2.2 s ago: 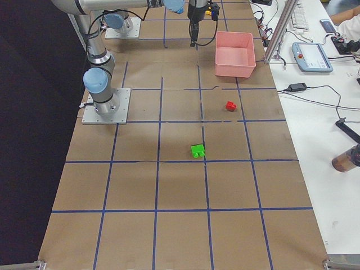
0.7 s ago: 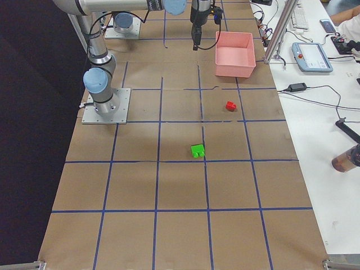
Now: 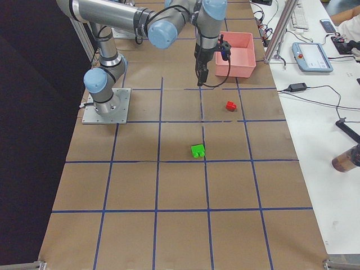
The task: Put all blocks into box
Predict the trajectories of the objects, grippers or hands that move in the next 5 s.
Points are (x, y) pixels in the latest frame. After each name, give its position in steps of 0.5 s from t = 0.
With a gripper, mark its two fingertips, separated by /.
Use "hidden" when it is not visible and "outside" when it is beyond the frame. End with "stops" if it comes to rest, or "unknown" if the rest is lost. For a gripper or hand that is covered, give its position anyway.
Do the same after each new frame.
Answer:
green block: (198, 151) (198, 151) (198, 151) (198, 151) (198, 151) (198, 151) (199, 150) (209, 138) (218, 126) (226, 105) (230, 71)
blue block: hidden (177, 9) (177, 9) (177, 9) (178, 8) hidden hidden hidden hidden (229, 49) (228, 50)
robot's left gripper: outside outside/(180, 4) (183, 7)/(177, 11) (181, 11)/(176, 14) (182, 8)/(178, 11) (195, 0)/(192, 3) (215, 4)/(211, 8) (231, 23)/(226, 28) (234, 36)/(230, 41) (233, 19)/(228, 25) (220, 8)/(216, 14)
robot's right gripper: (198, 72)/(200, 86) (197, 109)/(202, 125) (198, 133)/(203, 149) (196, 140)/(200, 155) (195, 143)/(199, 158) (195, 145)/(198, 159) (196, 147)/(199, 159) (201, 147)/(204, 157) (216, 131)/(219, 141) (229, 94)/(232, 104) (232, 61)/(234, 69)

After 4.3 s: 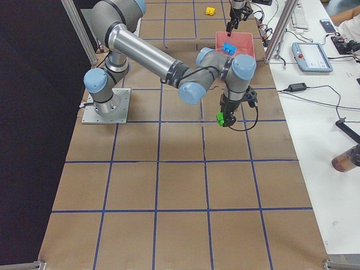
green block: (224, 119) (229, 85) (233, 51) (232, 53) (230, 56) (228, 60) (226, 63) hidden hidden hidden hidden
yellow block: (210, 11) hidden hidden (210, 11) hidden hidden hidden hidden hidden (233, 48) (233, 48)
robot's left gripper: (236, 26)/(230, 33) (225, 12)/(221, 17) (217, 5)/(214, 11) (212, 6)/(209, 12) (210, 11)/(207, 16) (214, 9)/(211, 13) (228, 11)/(225, 16) (237, 31)/(234, 36) (235, 36)/(231, 43) (226, 19)/(222, 26) outside/(207, 6)
robot's right gripper: (225, 110)/(227, 120) (232, 72)/(235, 81) (232, 49)/(233, 56) (231, 52)/(232, 58) (229, 51)/(228, 58) (229, 41)/(229, 51) (237, 44)/(237, 55) (239, 65)/(240, 77) (233, 87)/(233, 100) (235, 99)/(234, 111) (234, 103)/(233, 111)

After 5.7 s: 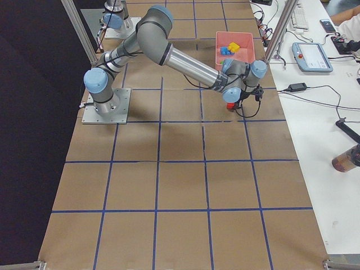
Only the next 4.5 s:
red block: (231, 105) (237, 95) (235, 81) (232, 67) (231, 56) hidden hidden hidden hidden hidden
robot's right gripper: (235, 103)/(235, 108) (241, 87)/(241, 92) (240, 57)/(240, 62) (236, 50)/(236, 54) (233, 54)/(233, 60) (233, 45)/(233, 55) (227, 40)/(227, 50) (210, 41)/(210, 51) (198, 39)/(199, 50) (199, 39)/(199, 50)

